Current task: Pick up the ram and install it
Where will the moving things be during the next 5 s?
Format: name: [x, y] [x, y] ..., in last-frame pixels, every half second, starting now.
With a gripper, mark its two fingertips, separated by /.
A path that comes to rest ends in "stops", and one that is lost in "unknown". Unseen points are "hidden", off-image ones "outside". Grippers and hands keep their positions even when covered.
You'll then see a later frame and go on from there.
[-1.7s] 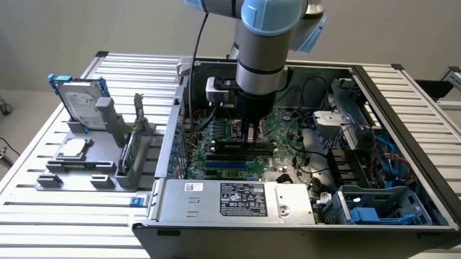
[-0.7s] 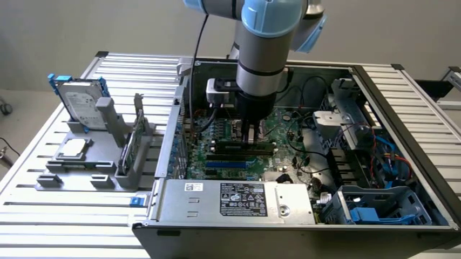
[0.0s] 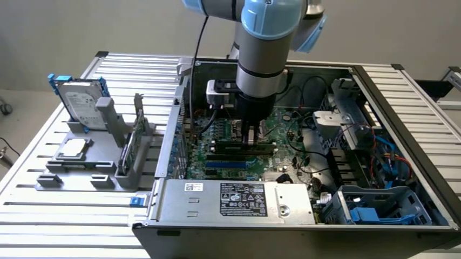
gripper: [245, 146]/[245, 147] [245, 145]/[245, 148] [245, 142]/[245, 148] [246, 136]/[246, 143] [246, 138]/[246, 140] [246, 138]/[246, 139] stops

